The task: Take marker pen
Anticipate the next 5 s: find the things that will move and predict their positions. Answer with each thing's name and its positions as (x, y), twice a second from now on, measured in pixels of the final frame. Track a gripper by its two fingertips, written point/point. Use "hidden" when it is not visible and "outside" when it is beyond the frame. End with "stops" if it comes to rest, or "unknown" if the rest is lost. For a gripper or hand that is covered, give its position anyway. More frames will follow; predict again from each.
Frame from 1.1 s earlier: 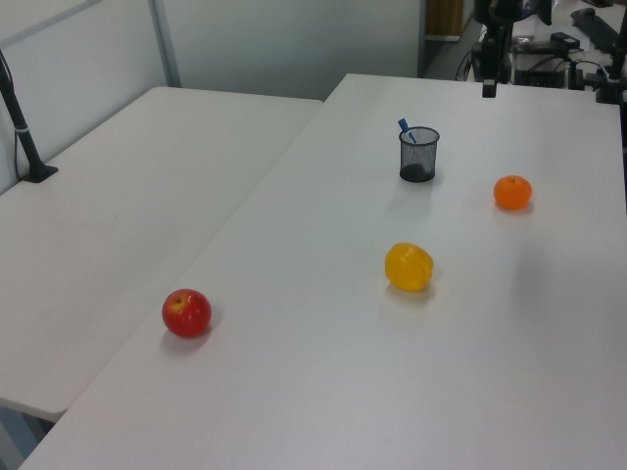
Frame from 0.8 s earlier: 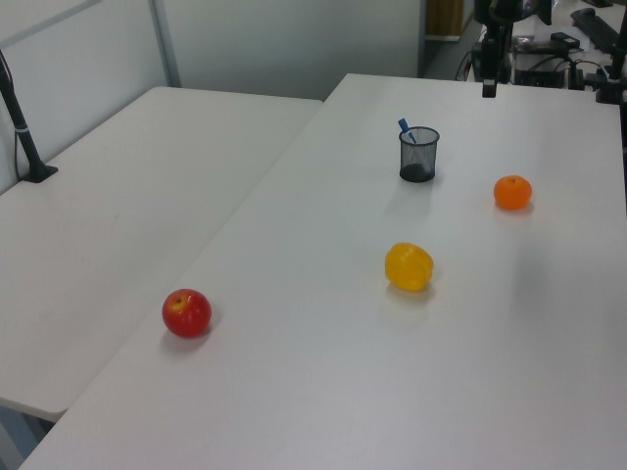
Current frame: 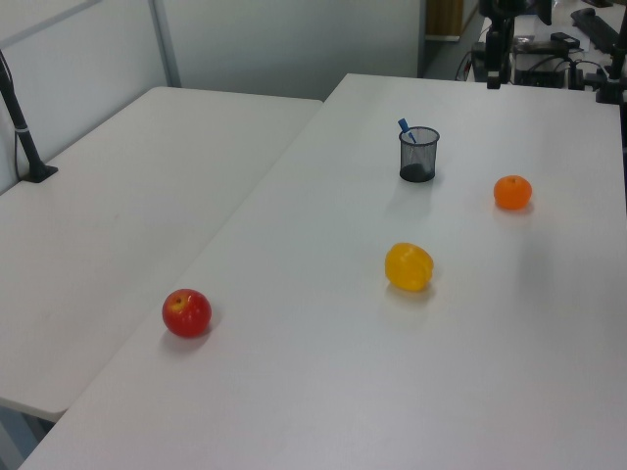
blue and white marker pen: (416, 146) (416, 146) (416, 146) (416, 146) (416, 146) (416, 146) (417, 146) (418, 145) (415, 121) (413, 93) (423, 106)
gripper: (501, 67)/(492, 87) (495, 52)/(483, 71) (459, 56)/(442, 74) (432, 78)/(412, 95) (420, 100)/(400, 114) (412, 112)/(398, 123) (409, 119)/(399, 127) (406, 123)/(401, 127) (402, 110)/(398, 113) (402, 56)/(397, 60) (406, 81)/(402, 85)

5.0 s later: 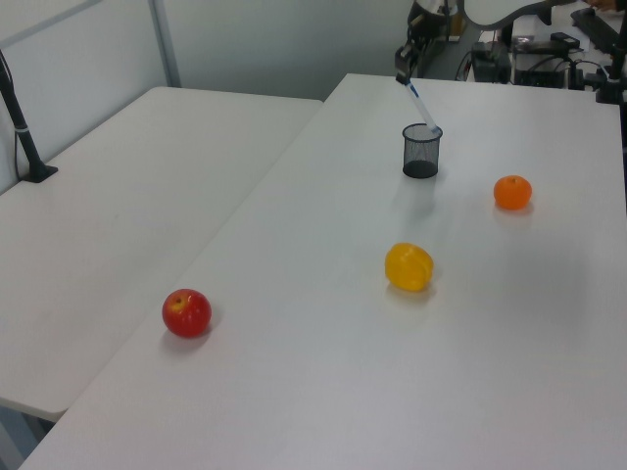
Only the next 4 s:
blue and white marker pen: (420, 103) (457, 147) (473, 179) (459, 215) (452, 234) (443, 251) (445, 248) stops
gripper: (405, 78)/(401, 81) (429, 126)/(426, 131) (443, 160)/(440, 164) (429, 198)/(427, 203) (426, 200)/(424, 206) (429, 188)/(419, 209) (428, 161)/(416, 185) (472, 85)/(461, 108) (494, 66)/(484, 88)

